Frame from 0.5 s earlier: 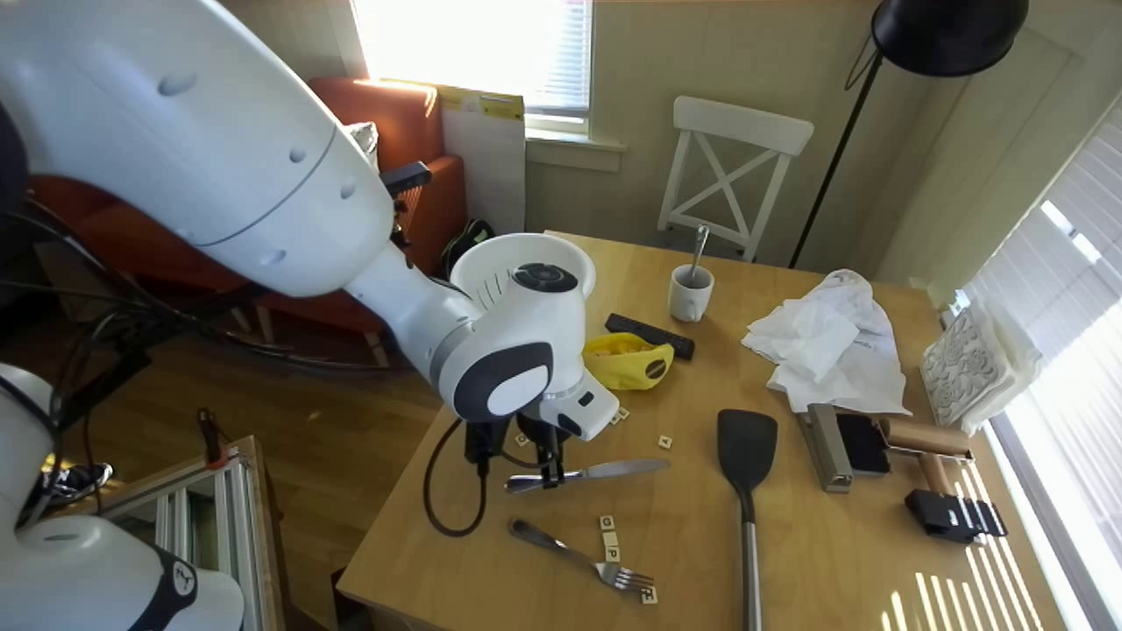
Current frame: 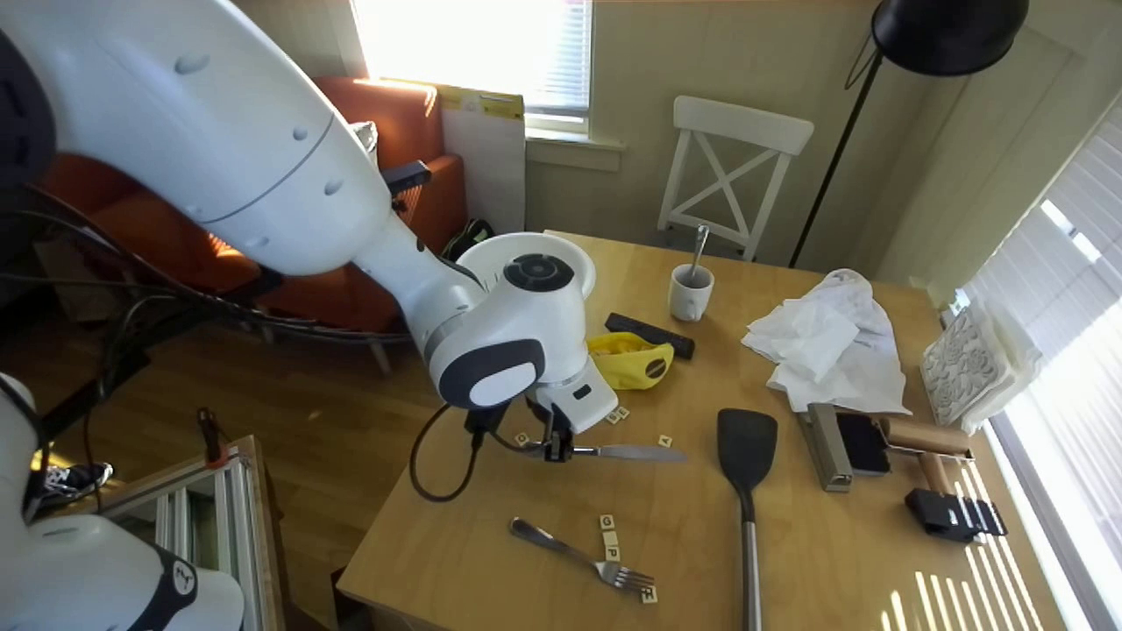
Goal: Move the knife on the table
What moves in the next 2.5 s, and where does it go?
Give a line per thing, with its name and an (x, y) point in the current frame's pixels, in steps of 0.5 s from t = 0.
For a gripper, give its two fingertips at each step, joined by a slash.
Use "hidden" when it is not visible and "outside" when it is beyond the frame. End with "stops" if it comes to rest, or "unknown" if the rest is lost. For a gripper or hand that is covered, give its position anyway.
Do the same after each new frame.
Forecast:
silver table knife: (607, 452) (587, 477) (583, 489) (591, 496) stops
gripper: (566, 458)/(568, 449) (546, 480)/(548, 472) (539, 491)/(542, 483) (554, 501)/(555, 493) (558, 507)/(561, 491) (562, 489)/(570, 447)

